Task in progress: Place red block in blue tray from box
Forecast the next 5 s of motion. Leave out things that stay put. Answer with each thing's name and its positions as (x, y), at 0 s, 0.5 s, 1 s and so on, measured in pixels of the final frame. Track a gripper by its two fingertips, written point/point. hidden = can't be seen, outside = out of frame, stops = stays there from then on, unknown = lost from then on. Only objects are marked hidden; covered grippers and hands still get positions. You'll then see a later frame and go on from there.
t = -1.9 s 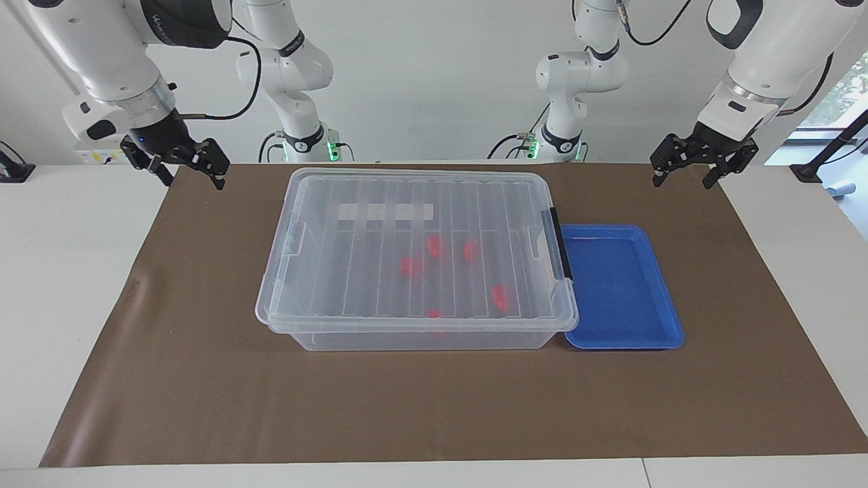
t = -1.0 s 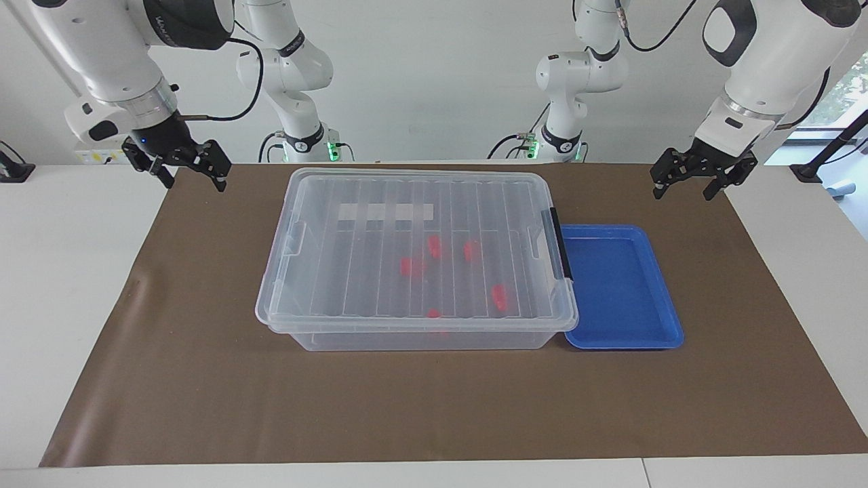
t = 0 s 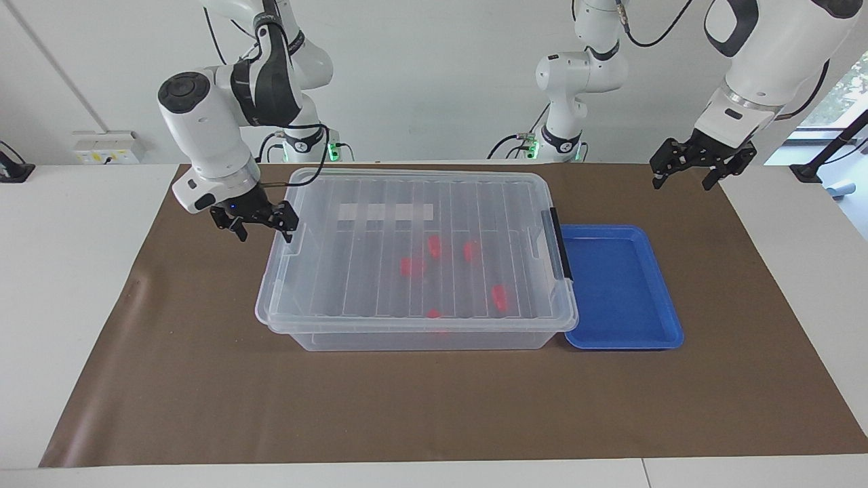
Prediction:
clear plastic box lid: (418, 247) (415, 246) (404, 246) (373, 247) (341, 246) (319, 244) (309, 244) stops
robot's left gripper: (661, 183)/(708, 184) (659, 184)/(706, 184) (661, 184)/(707, 184) (661, 184)/(707, 184) (659, 184)/(705, 184) (628, 188)/(674, 191) (555, 200)/(600, 201) (504, 239)/(544, 237) (486, 266)/(524, 265) (478, 288)/(514, 286) (481, 292)/(513, 291)
robot's right gripper: (246, 238)/(288, 239) (240, 241)/(281, 244) (219, 243)/(261, 243) (194, 244)/(236, 242) (168, 243)/(211, 240) (147, 240)/(191, 236) (139, 238)/(183, 234) (135, 237)/(179, 233) (137, 225)/(185, 219) (154, 186)/(205, 183) (156, 186)/(206, 183)

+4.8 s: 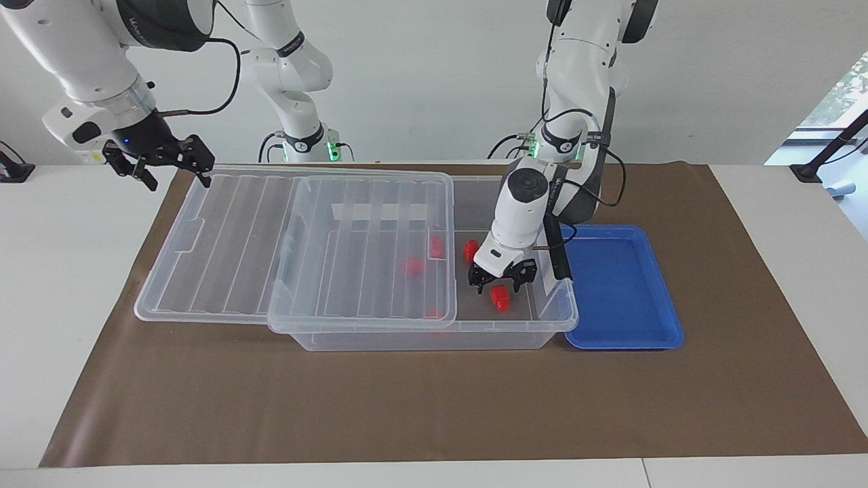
red block: (499, 297) (502, 297) (516, 262) (542, 234) (585, 238) (612, 259) (614, 283) (617, 294) stops
robot's left gripper: (480, 291)/(515, 289) (493, 296)/(506, 296) (503, 271)/(517, 270) (537, 227)/(551, 226) (597, 242)/(611, 241) (602, 273)/(616, 273) (608, 292)/(621, 292) (599, 290)/(635, 289) (618, 260)/(660, 258) (642, 225)/(687, 223) (663, 206)/(708, 203)
robot's right gripper: (156, 186)/(206, 183) (157, 187)/(207, 184) (159, 186)/(208, 184) (160, 187)/(208, 184) (148, 205)/(158, 204) (164, 231)/(164, 231) (169, 240)/(170, 240) (172, 240)/(172, 240) (162, 231)/(162, 231) (158, 239)/(158, 239) (174, 243)/(175, 243)

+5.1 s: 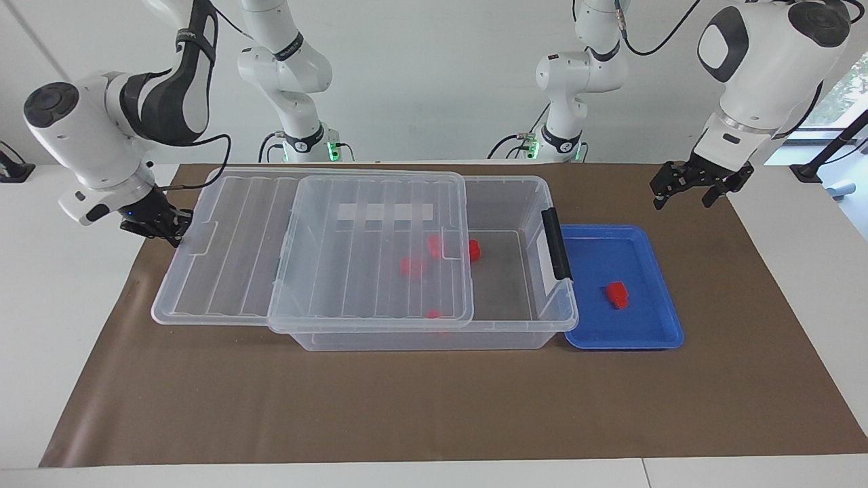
clear plastic box lid: (321, 245) (359, 247) (393, 247) (405, 246) (413, 245) stops
robot's right gripper: (180, 244)/(180, 244) (212, 248)/(213, 248) (248, 247)/(248, 247) (256, 246)/(256, 246) (267, 245)/(268, 245) (267, 245)/(268, 245) (269, 244)/(270, 244) (269, 243)/(270, 243) (222, 205)/(222, 205) (203, 182)/(226, 184) (171, 178)/(217, 184)

